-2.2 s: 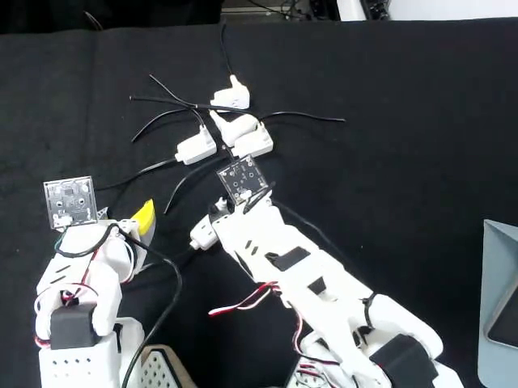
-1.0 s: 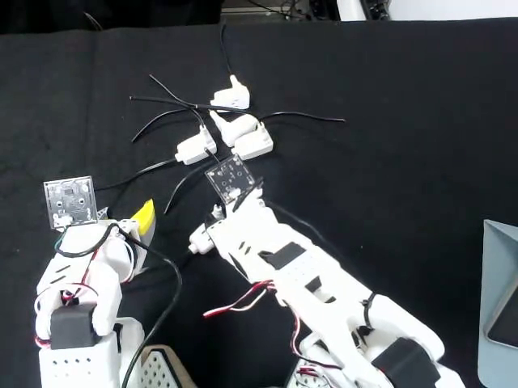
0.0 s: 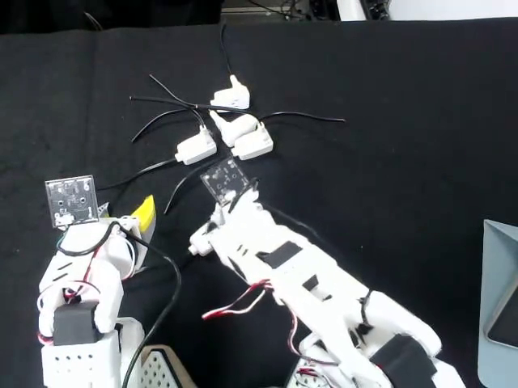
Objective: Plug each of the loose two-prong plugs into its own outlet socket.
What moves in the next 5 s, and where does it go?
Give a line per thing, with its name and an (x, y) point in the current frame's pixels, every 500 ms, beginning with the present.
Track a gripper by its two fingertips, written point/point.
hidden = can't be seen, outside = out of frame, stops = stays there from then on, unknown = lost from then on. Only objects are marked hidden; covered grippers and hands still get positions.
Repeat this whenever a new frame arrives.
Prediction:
white two-prong plug with black cord: (219, 216) (220, 215) (234, 223) (265, 250) (279, 266) (279, 248) (279, 247) (277, 249) (275, 252) (275, 254) (276, 256)
right gripper: (210, 226)/(228, 214) (210, 225)/(230, 212) (226, 231)/(245, 220) (259, 255)/(276, 245) (272, 268)/(290, 260) (271, 250)/(290, 243) (270, 246)/(289, 241) (267, 247)/(287, 241) (265, 248)/(284, 242) (266, 251)/(285, 244) (267, 255)/(285, 248)

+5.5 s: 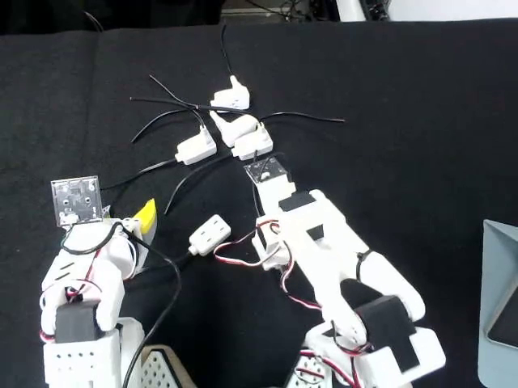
white two-prong plug with black cord: (277, 258) (278, 257) (282, 260) (285, 263) (286, 263) (287, 264) (253, 254) (220, 244) (211, 237) (216, 232) (219, 227)
left gripper: (154, 199)/(111, 205) (154, 199)/(111, 205) (154, 199)/(111, 205) (154, 199)/(111, 205) (154, 199)/(111, 205) (154, 199)/(111, 205) (174, 204)/(130, 204) (194, 209)/(150, 202) (175, 198)/(130, 198) (145, 185)/(100, 195) (138, 185)/(94, 197)
right gripper: (268, 259)/(286, 251) (268, 257)/(286, 249) (272, 258)/(290, 250) (275, 260)/(293, 252) (276, 260)/(294, 252) (277, 261)/(295, 253) (244, 255)/(262, 245) (212, 250)/(229, 238) (204, 245)/(220, 231) (209, 239)/(226, 225) (212, 233)/(228, 219)

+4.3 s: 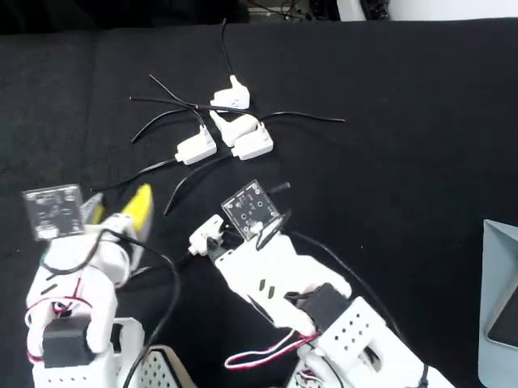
white two-prong plug with black cord: (215, 234) (218, 229) (220, 224) (221, 220) (220, 219) (219, 220) (218, 222) stops
left gripper: (148, 185)/(102, 194) (141, 185)/(96, 196) (134, 185)/(90, 198) (128, 185)/(86, 200) stops
right gripper: (208, 242)/(225, 227) (211, 235)/(227, 221) (214, 229)/(230, 215) (216, 224)/(231, 210) (214, 224)/(231, 211) (214, 226)/(230, 213) (214, 229)/(230, 216) (214, 231)/(230, 218) stops

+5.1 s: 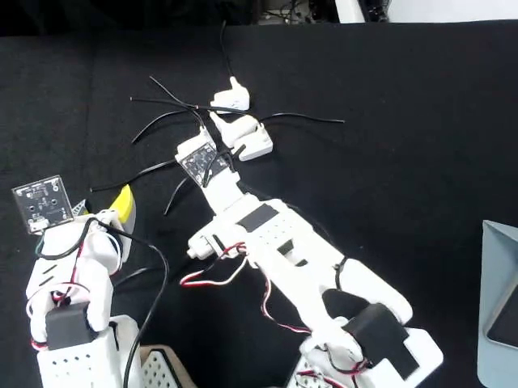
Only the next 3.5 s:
white outlet socket with black cord: (207, 238) (223, 179) (223, 171) stops
white two-prong plug with black cord: (216, 226) (233, 167) (233, 158) stops
left gripper: (128, 185)/(86, 200) (128, 185)/(86, 200) (128, 185)/(86, 200) (105, 197)/(85, 204) (108, 212)/(100, 214) (132, 234)/(126, 234) (132, 251)/(125, 251) (132, 251)/(125, 251)
right gripper: (212, 234)/(228, 221) (229, 175)/(245, 162) (227, 166)/(247, 155) (262, 192)/(275, 187) (283, 216)/(292, 214) (288, 249)/(297, 246) (292, 264)/(300, 260) (292, 264)/(300, 260)

